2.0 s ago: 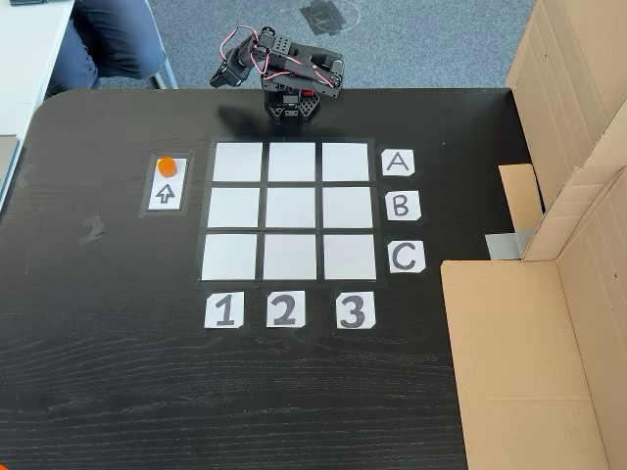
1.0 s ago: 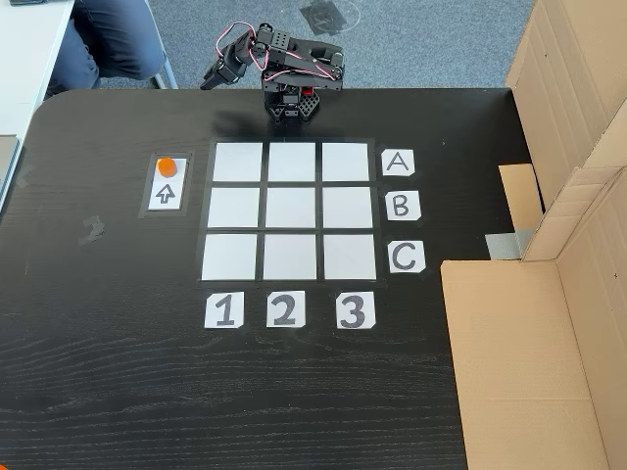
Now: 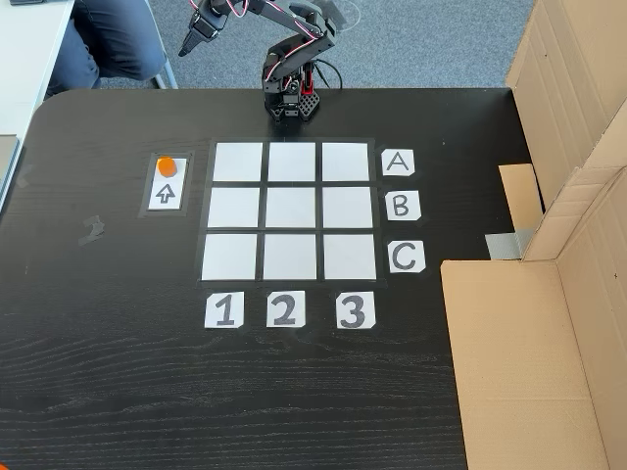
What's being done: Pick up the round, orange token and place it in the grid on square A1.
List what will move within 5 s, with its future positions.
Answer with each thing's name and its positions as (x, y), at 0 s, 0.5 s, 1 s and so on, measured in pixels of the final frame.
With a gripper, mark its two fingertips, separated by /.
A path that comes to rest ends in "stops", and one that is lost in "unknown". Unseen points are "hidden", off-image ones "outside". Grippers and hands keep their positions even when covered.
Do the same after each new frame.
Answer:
round orange token: (167, 166) (167, 166) (167, 166) (167, 166) (167, 166) (167, 166) (167, 166) (167, 166) (167, 166) (164, 161) (153, 138)
gripper: (182, 51)/(187, 41) (176, 73)/(180, 63) (170, 94)/(175, 77) (167, 122)/(171, 105) (165, 146)/(168, 127) (165, 152)/(168, 130) (167, 162)/(169, 140) (170, 169)/(171, 147) (171, 170)/(171, 154) (169, 171)/(170, 161) (155, 153)/(155, 144)

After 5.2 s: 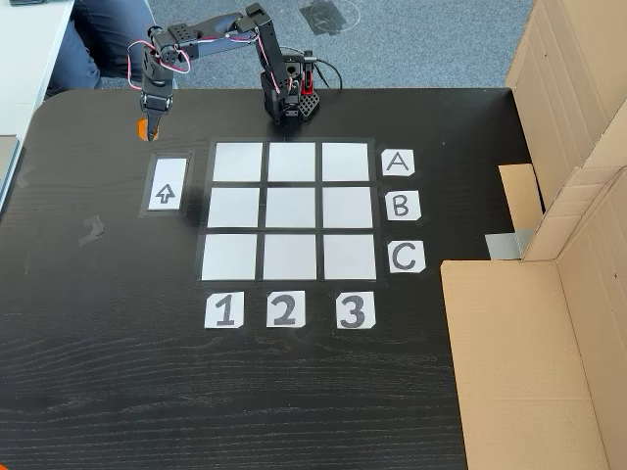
round orange token: (148, 129) (171, 101) (209, 115) (225, 131) (233, 146) (238, 153) stops
gripper: (153, 137)/(154, 127) (177, 108)/(177, 99) (213, 119)/(212, 110) (230, 136)/(228, 126) (238, 149)/(234, 139) (243, 155)/(238, 146) (242, 158)/(236, 149) (241, 158)/(232, 143) (231, 153)/(222, 137) (218, 139)/(211, 125) (199, 89)/(196, 76)

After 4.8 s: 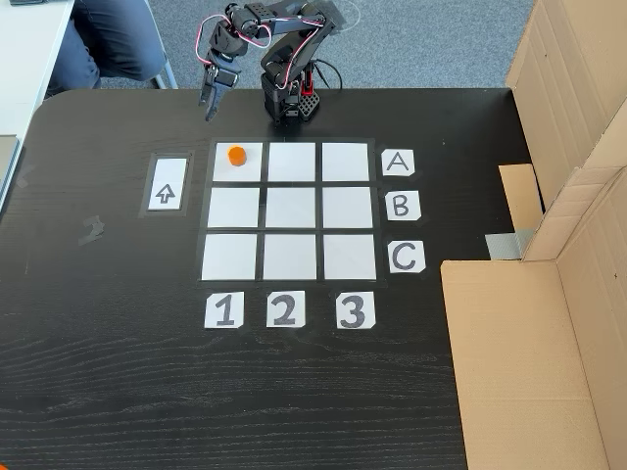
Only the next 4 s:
gripper: (206, 115)/(201, 102) (194, 52)/(196, 41) (204, 47)/(212, 38) (209, 64)/(217, 56) (208, 75)/(214, 69) (207, 81)/(208, 80) (208, 86)/(208, 86) stops

